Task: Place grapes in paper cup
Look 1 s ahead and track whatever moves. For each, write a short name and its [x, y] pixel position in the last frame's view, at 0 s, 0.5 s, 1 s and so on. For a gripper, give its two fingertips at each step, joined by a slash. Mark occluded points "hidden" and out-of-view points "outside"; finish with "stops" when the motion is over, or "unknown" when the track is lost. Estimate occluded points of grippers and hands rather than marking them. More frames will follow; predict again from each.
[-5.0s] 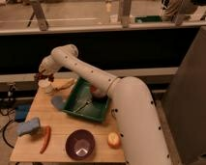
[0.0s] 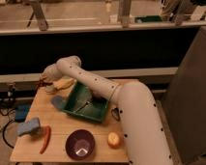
robot's right gripper: [44, 81]/[40, 78] [47, 82]/[35, 71] [49, 82]/[35, 67]

